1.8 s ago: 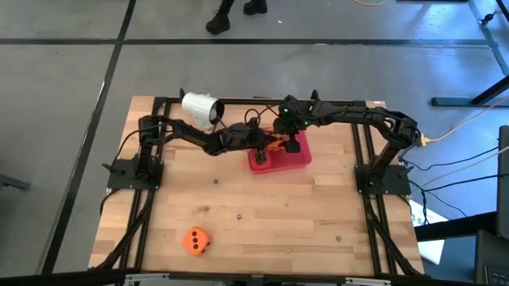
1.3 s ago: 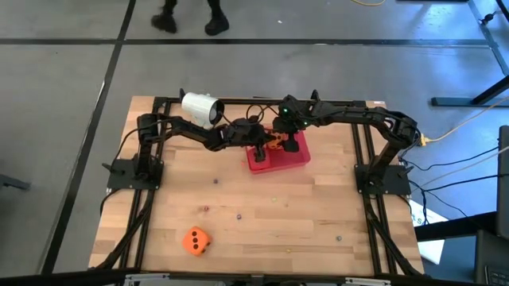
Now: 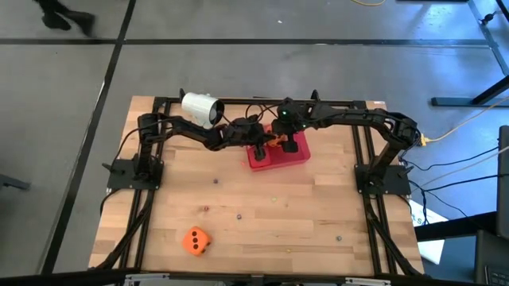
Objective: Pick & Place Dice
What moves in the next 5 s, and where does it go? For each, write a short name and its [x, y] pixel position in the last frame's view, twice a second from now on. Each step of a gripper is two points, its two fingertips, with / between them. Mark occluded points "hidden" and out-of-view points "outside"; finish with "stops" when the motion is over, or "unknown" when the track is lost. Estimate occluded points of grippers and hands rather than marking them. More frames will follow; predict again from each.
robot's left gripper: [273, 135]/[273, 135] [277, 132]/[277, 132] [274, 133]/[274, 133] [272, 131]/[272, 131] [273, 126]/[273, 126] [256, 145]/[256, 145] [234, 176]/[234, 176] [234, 195]/[234, 197] [243, 189]/[240, 202] [250, 190]/[245, 210] [242, 203]/[235, 223]
robot's right gripper: [277, 145]/[274, 126] [274, 144]/[273, 126] [272, 145]/[270, 127] [278, 141]/[276, 122] [286, 151]/[286, 133] [280, 168]/[280, 150] [269, 188]/[265, 168] [266, 195]/[259, 174] [265, 198]/[260, 177] stops

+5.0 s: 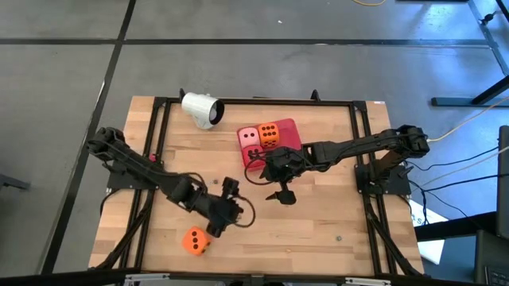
robot's left gripper: [244, 202]/[237, 222] [216, 220]/[216, 241] [194, 223]/[206, 237] [189, 232]/[201, 246] [191, 234]/[201, 250] [194, 231]/[203, 247] [195, 233]/[205, 249] stops

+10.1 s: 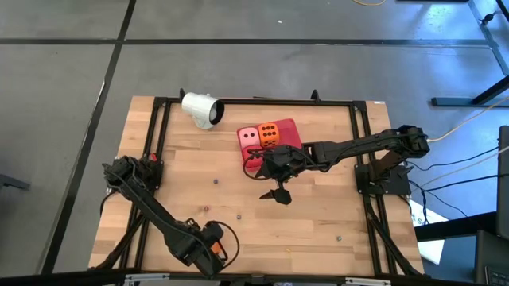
large orange die: [210, 249] [210, 249] [210, 249] [210, 249] [210, 249] hidden hidden hidden [213, 220] [224, 199] [235, 178]
robot's left gripper: [199, 238]/[212, 258] [198, 238]/[211, 257] [199, 238]/[211, 258] [199, 237]/[210, 257] [199, 237]/[210, 257] [191, 242]/[203, 260] [195, 238]/[204, 258] [199, 230]/[207, 250] [209, 213]/[217, 232] [224, 193]/[235, 211] [231, 173]/[242, 190]

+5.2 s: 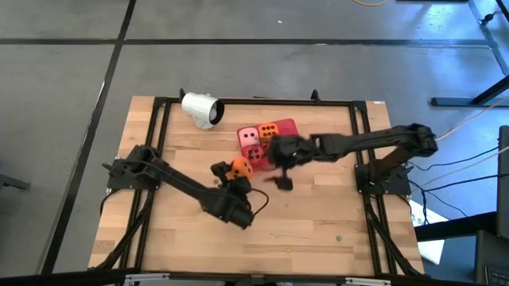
red plastic tray: [270, 145] [274, 143] [279, 141] [277, 141] [273, 142] [264, 143] [260, 143] stops
large orange die: [239, 170] [252, 154] [264, 137] [272, 139] [275, 144] [266, 147] [261, 148] stops
large red die: [253, 156] hidden hidden hidden [253, 151] [244, 150] [240, 149] stops
robot's left gripper: [233, 165]/[242, 182] [240, 144]/[247, 161] [255, 129]/[260, 148] [282, 134]/[285, 153] [272, 134]/[274, 153] [264, 137]/[265, 155] [259, 139]/[260, 157] stops
robot's right gripper: [262, 181]/[260, 159] [295, 140]/[308, 121] [310, 123]/[327, 108] [327, 115]/[348, 103] [325, 118]/[345, 105] [319, 120]/[339, 107] [316, 120]/[335, 108] [311, 122]/[327, 110] [315, 117]/[316, 117] [331, 115]/[332, 115] [300, 145]/[300, 145]

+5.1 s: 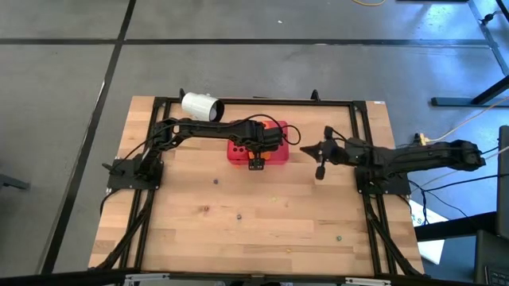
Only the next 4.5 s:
red plastic tray: [258, 143] [258, 143] [258, 143] [258, 143] [257, 141] [254, 140] [253, 142] [249, 140] stops
robot's right gripper: [300, 148]/[300, 148] [302, 150]/[302, 150] [289, 155]/[289, 155] [267, 158]/[267, 158] [261, 152]/[261, 152] [262, 151]/[262, 151] [259, 145]/[259, 145] stops

